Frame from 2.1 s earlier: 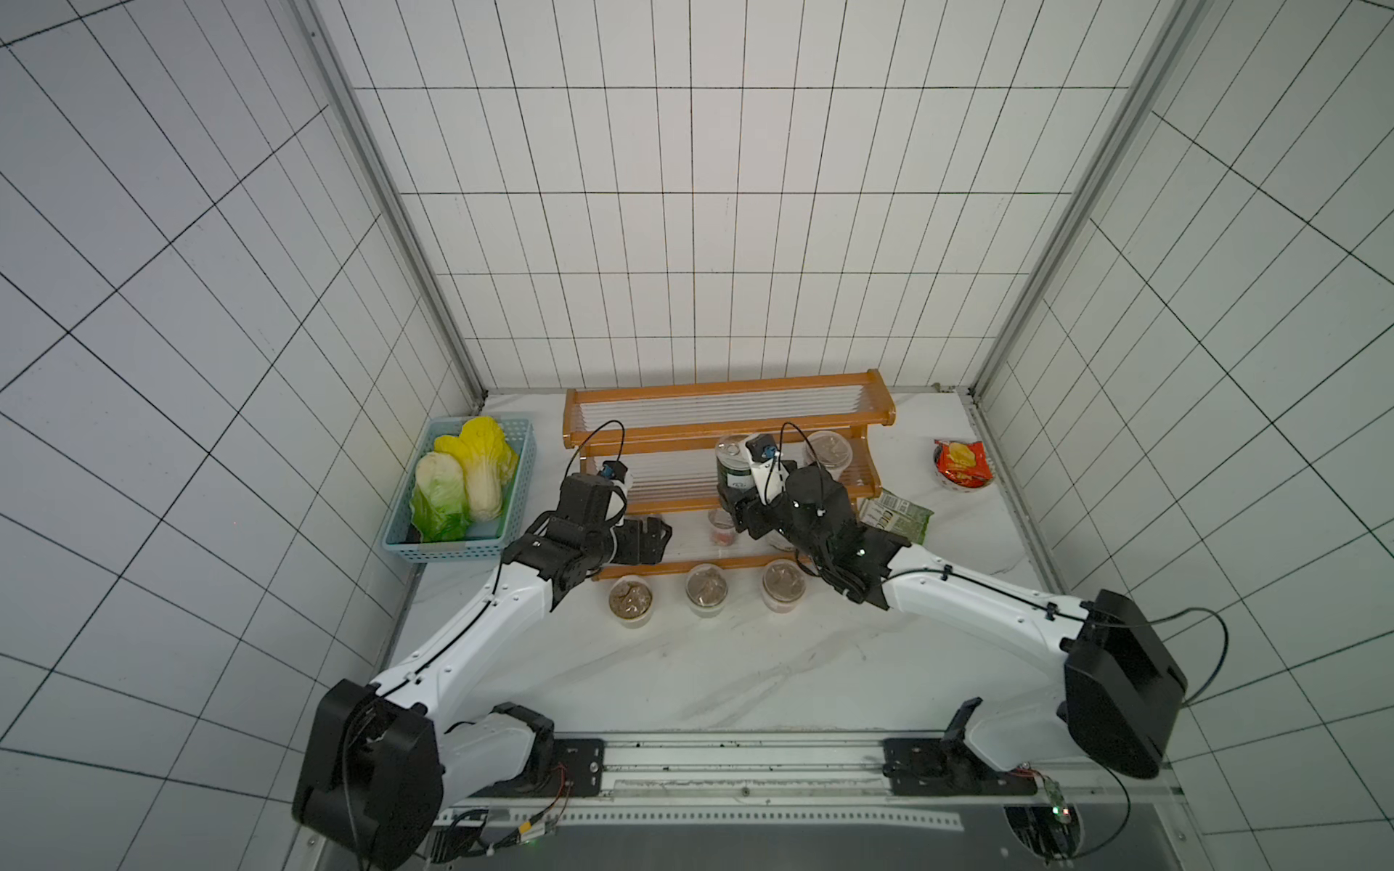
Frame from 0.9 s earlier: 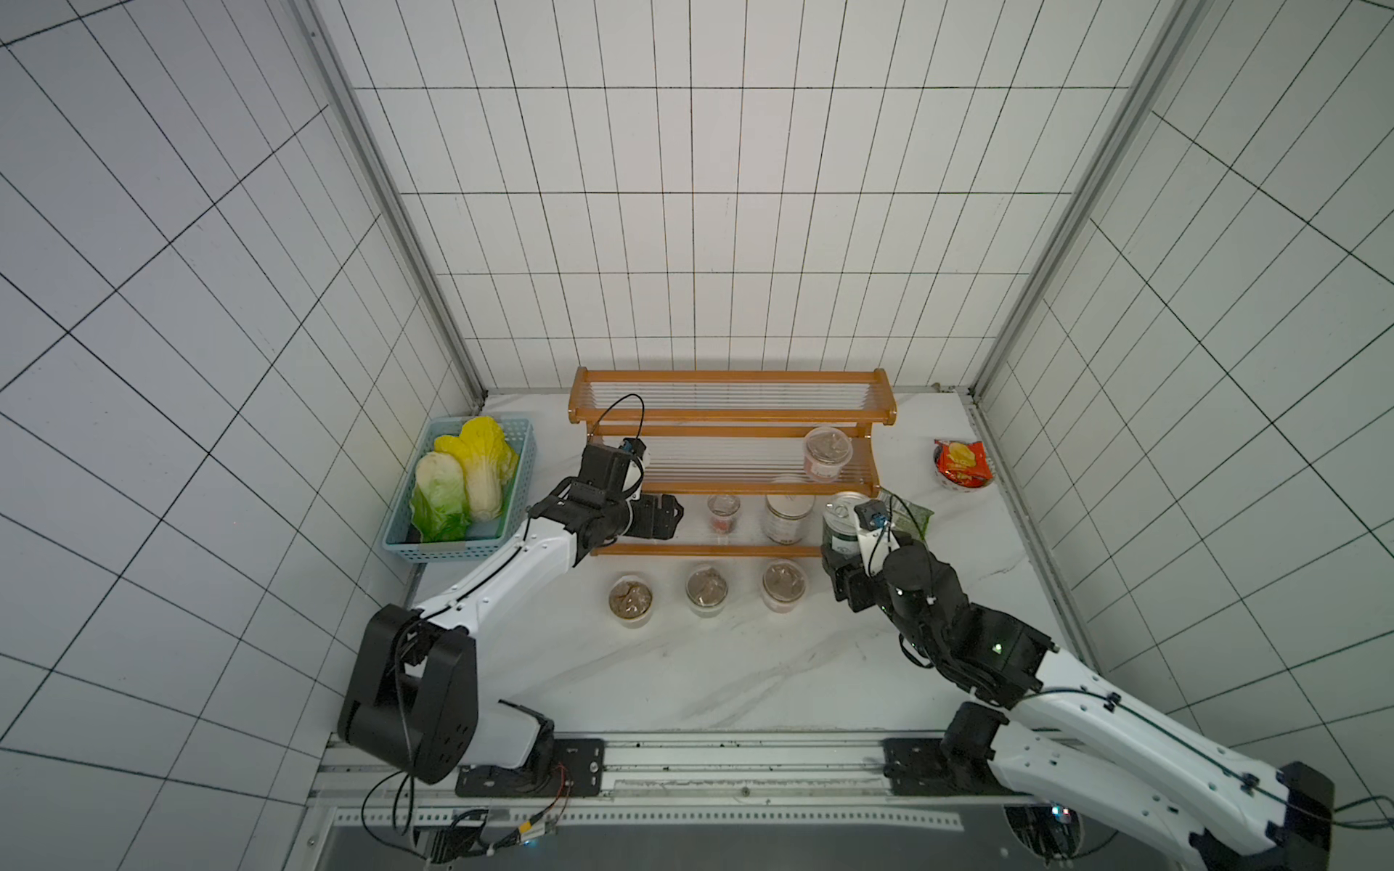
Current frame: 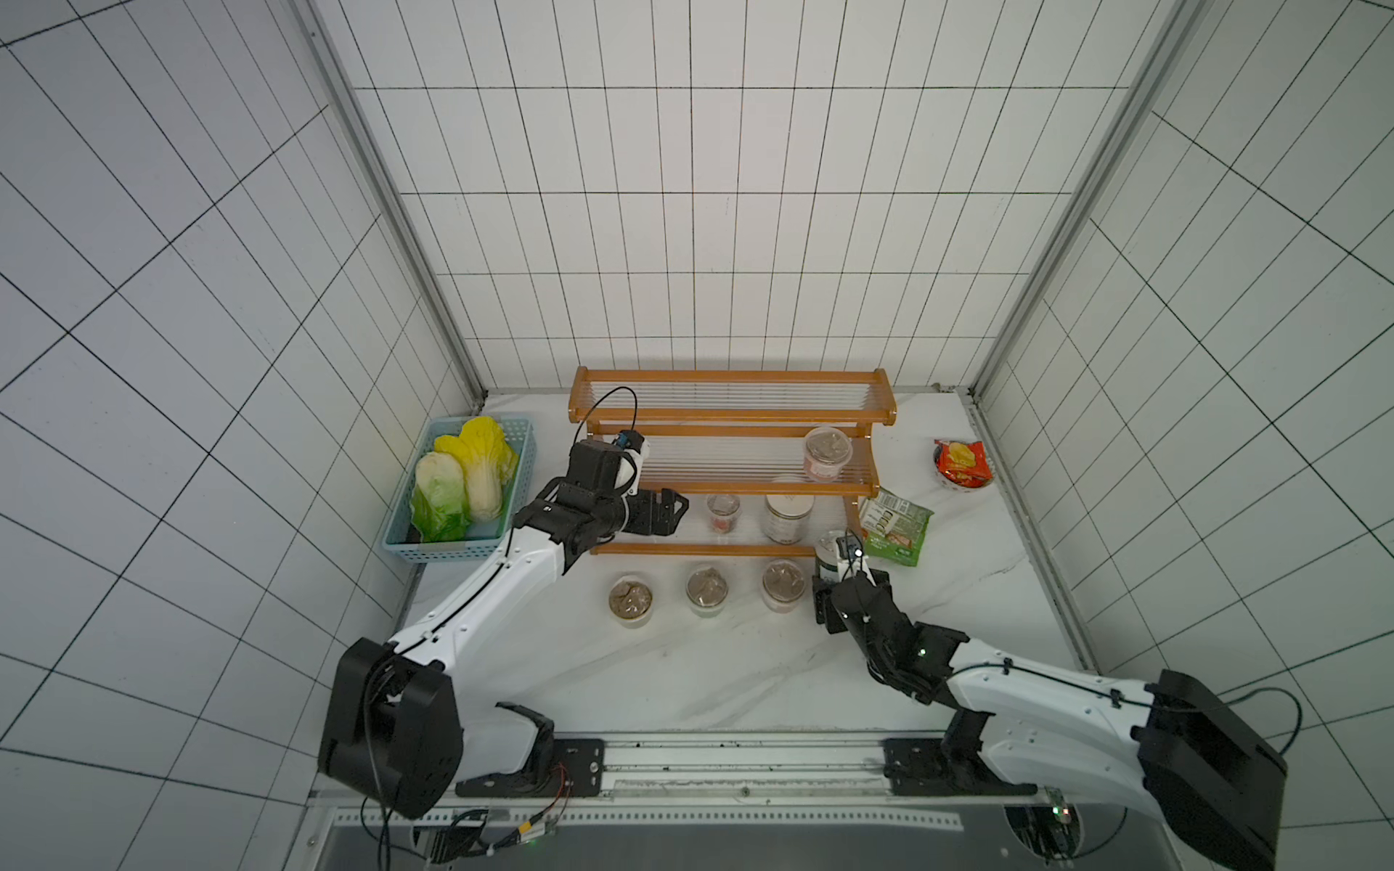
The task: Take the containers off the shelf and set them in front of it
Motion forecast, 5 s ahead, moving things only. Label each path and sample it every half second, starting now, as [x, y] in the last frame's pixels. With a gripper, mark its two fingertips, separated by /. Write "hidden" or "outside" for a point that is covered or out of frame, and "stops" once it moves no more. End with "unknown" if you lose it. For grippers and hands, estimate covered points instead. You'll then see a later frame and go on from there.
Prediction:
robot's left gripper: [636, 499]/[683, 505] [580, 486]/[634, 484] [563, 467]/[606, 464] [563, 465]/[593, 463] [579, 462]/[588, 462] [583, 462]/[587, 462] [591, 468]/[596, 468] stops
robot's right gripper: [815, 580]/[856, 571] [814, 583]/[862, 574] [826, 576]/[881, 569] [840, 556]/[899, 550] [846, 550]/[908, 543] [840, 525]/[904, 515] [840, 497]/[900, 491] [818, 458]/[875, 449] [810, 450]/[865, 442] [809, 444]/[863, 438] [804, 435]/[854, 428]

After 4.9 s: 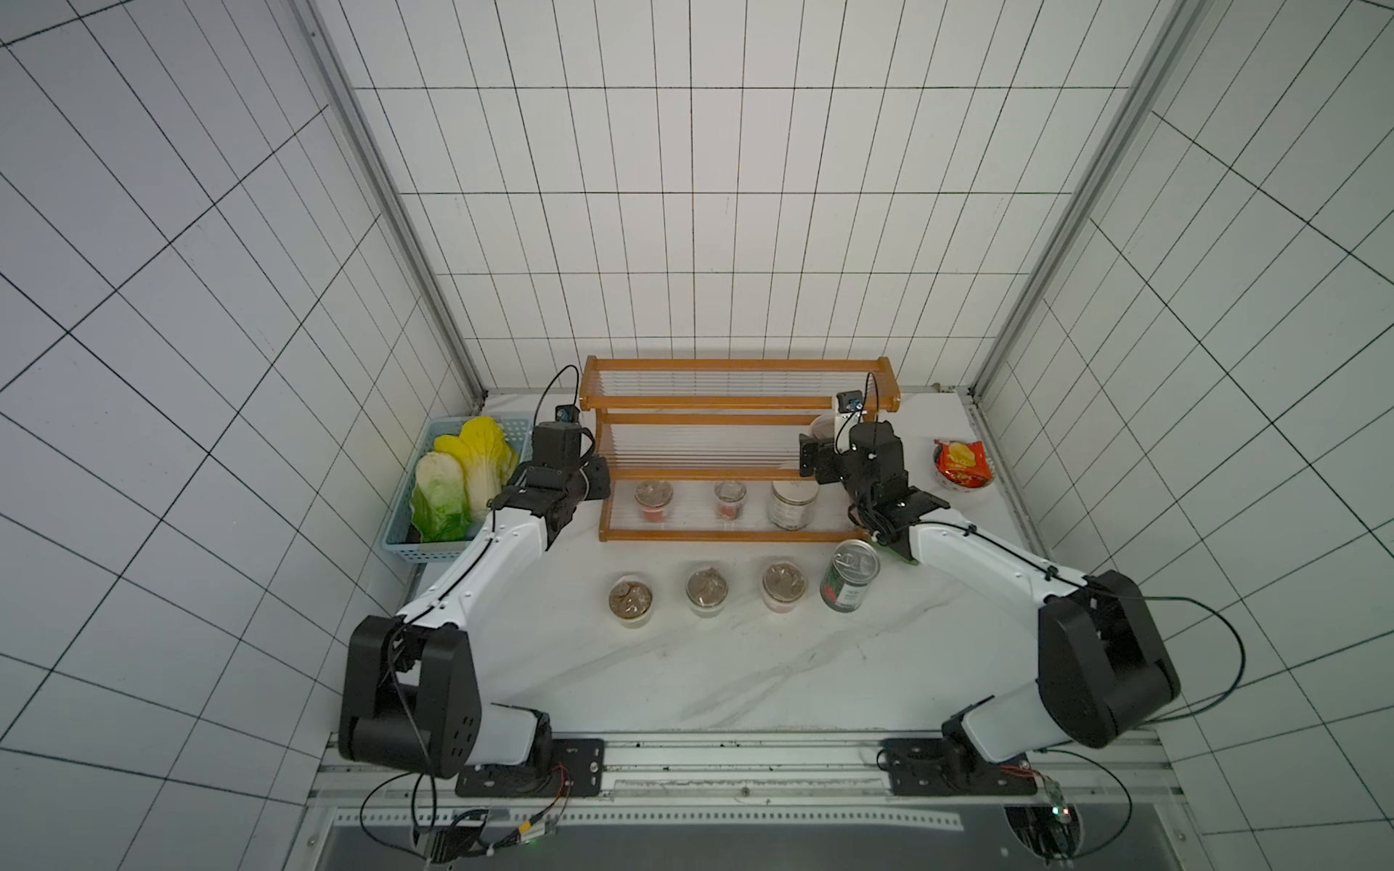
clear tub of brown grains: [828, 438] [828, 438] [820, 438] [786, 462] [698, 570] [646, 641] [626, 667] stops
robot's left gripper: [584, 468]/[600, 467] [580, 469]/[601, 468] [570, 466]/[600, 463] [565, 464]/[602, 461] [557, 465]/[611, 461] [557, 468]/[611, 464] [557, 470]/[612, 467] [568, 471]/[621, 470] [615, 524]/[667, 530] [622, 519]/[672, 521] [628, 501]/[677, 502]
robot's right gripper: [803, 436]/[856, 429] [803, 434]/[849, 427] [797, 434]/[842, 423] [760, 461]/[804, 440] [672, 582]/[703, 538] [628, 671]/[644, 619] [608, 698]/[620, 643] [608, 711]/[621, 645] [648, 696]/[664, 627] [711, 621]/[744, 563] [758, 568]/[801, 522]

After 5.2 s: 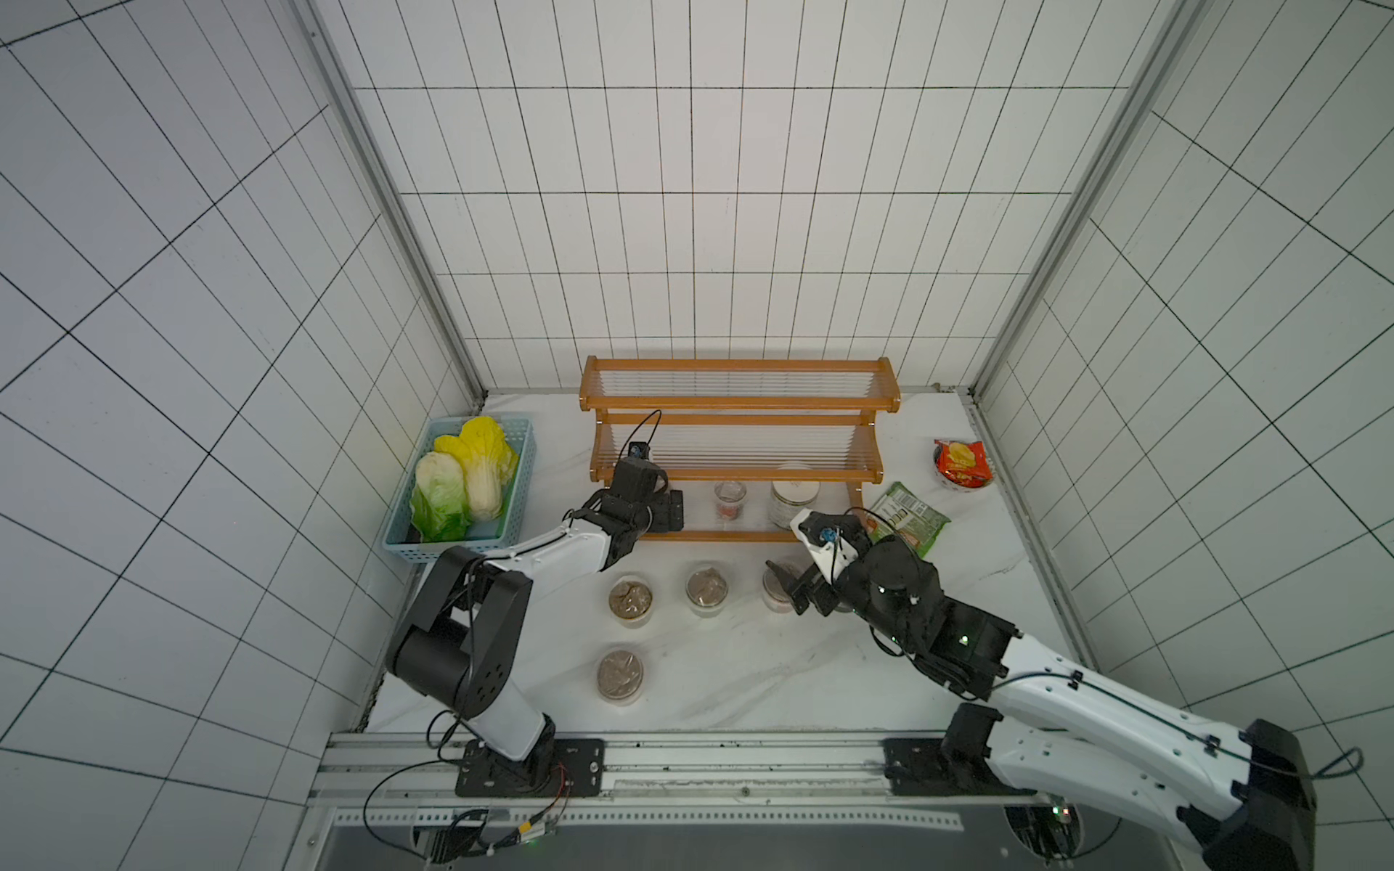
clear tub with red contents: [654, 501] [654, 501] [654, 501] [663, 502] [683, 536] [704, 610] [713, 653] [714, 664] stops
robot's left gripper: [628, 500]/[677, 501] [633, 499]/[676, 502] [637, 497]/[675, 501] [641, 492]/[680, 497] [652, 525]/[695, 535] [680, 621]/[721, 647] [684, 655]/[725, 682] [684, 657]/[732, 687] [672, 651]/[726, 683] [638, 624]/[696, 645] [616, 596]/[675, 608]
robot's right gripper: [769, 562]/[813, 518] [782, 555]/[828, 513] [782, 557]/[828, 515] [783, 557]/[829, 515] [785, 555]/[832, 514] [806, 549]/[856, 510] [813, 555]/[861, 515] [807, 559]/[854, 518] [749, 532]/[794, 503] [712, 520]/[761, 503] [707, 503]/[755, 491]

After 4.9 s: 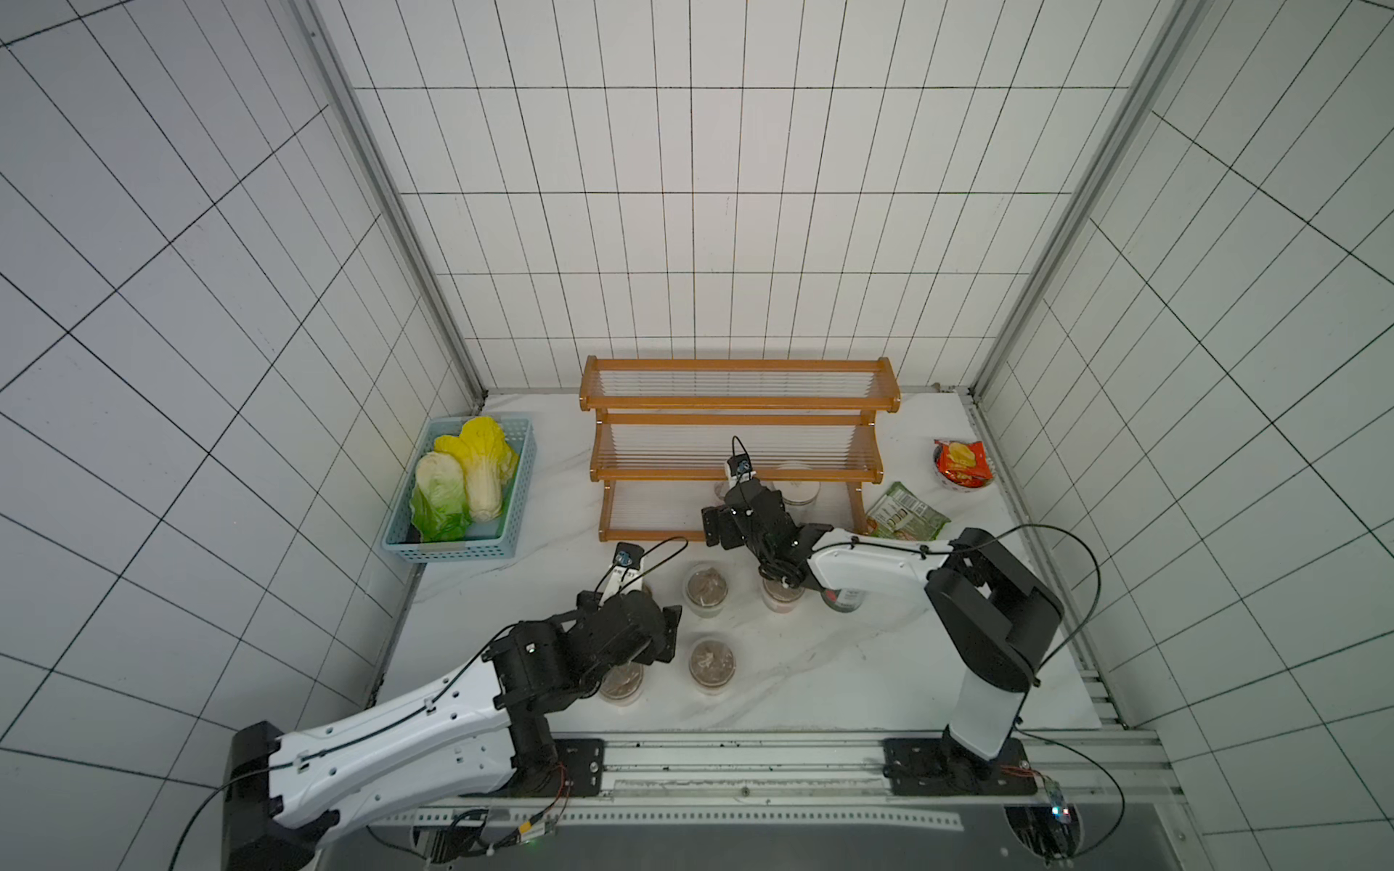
small clear cup with reddish contents: [730, 499] [730, 499] [730, 499] [730, 499] [730, 499] [728, 499] [726, 502] [718, 516] [745, 565] [780, 655] [791, 662]
robot's right gripper: [707, 509]/[756, 497] [706, 488]/[754, 478] [706, 492]/[745, 482] [708, 493]/[745, 482] [708, 499]/[749, 485] [707, 495]/[742, 484] [708, 496]/[741, 484] [700, 519]/[733, 501] [729, 579]/[762, 550] [766, 674]/[795, 638] [775, 677]/[806, 648]

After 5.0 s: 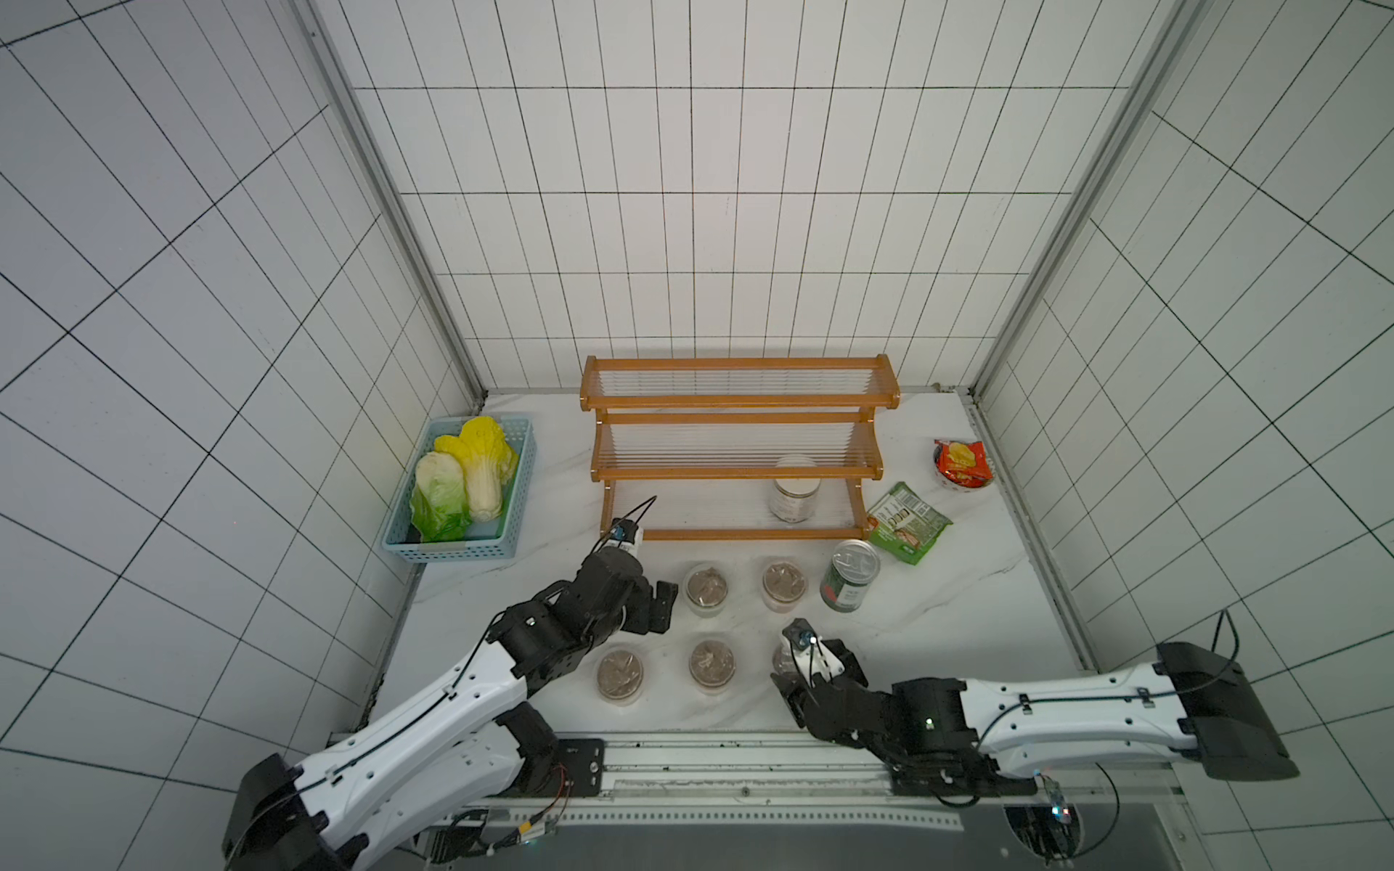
clear jar with white lid: [793, 490] [793, 490] [793, 490] [793, 490] [795, 488] [795, 486] [793, 483] [772, 491] [757, 509] [756, 520] [776, 517]
robot's right gripper: [775, 677]/[806, 648] [774, 683]/[818, 646] [795, 576]/[851, 559] [784, 520]/[835, 510] [775, 497]/[823, 488] [775, 488]/[824, 483] [772, 478]/[817, 474] [754, 487]/[797, 476] [729, 511]/[770, 491] [733, 529]/[773, 506] [756, 523]/[796, 502]

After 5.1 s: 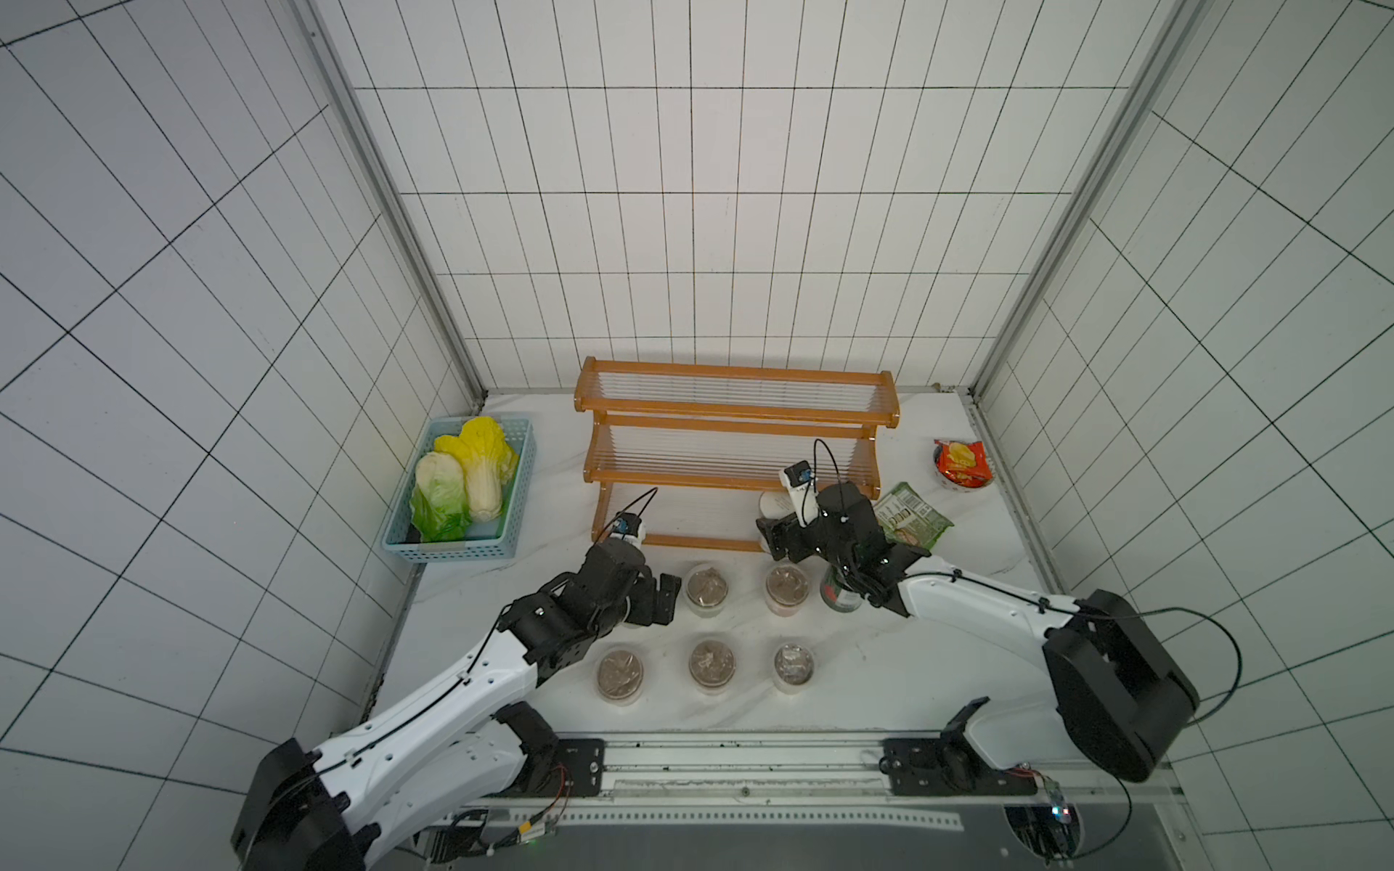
clear jar with white lid: [780, 516] [795, 507] [791, 514] [799, 558] [821, 602] [843, 625] [856, 638] [863, 645] stops
robot's left gripper: [621, 574]/[675, 583] [620, 574]/[675, 582] [621, 573]/[676, 582] [621, 572]/[675, 582] [623, 572]/[677, 581] [622, 571]/[676, 581] [619, 569]/[673, 578] [618, 568]/[672, 577] [593, 536]/[649, 536] [502, 524]/[557, 503] [489, 518]/[540, 497]
robot's right gripper: [760, 520]/[800, 500] [778, 510]/[817, 492] [768, 520]/[805, 500] [760, 555]/[797, 521] [826, 633]/[870, 599] [827, 640]/[876, 619] [828, 645]/[880, 630] [836, 640]/[895, 626] [860, 564]/[926, 561] [933, 522]/[996, 542] [923, 522]/[977, 537]

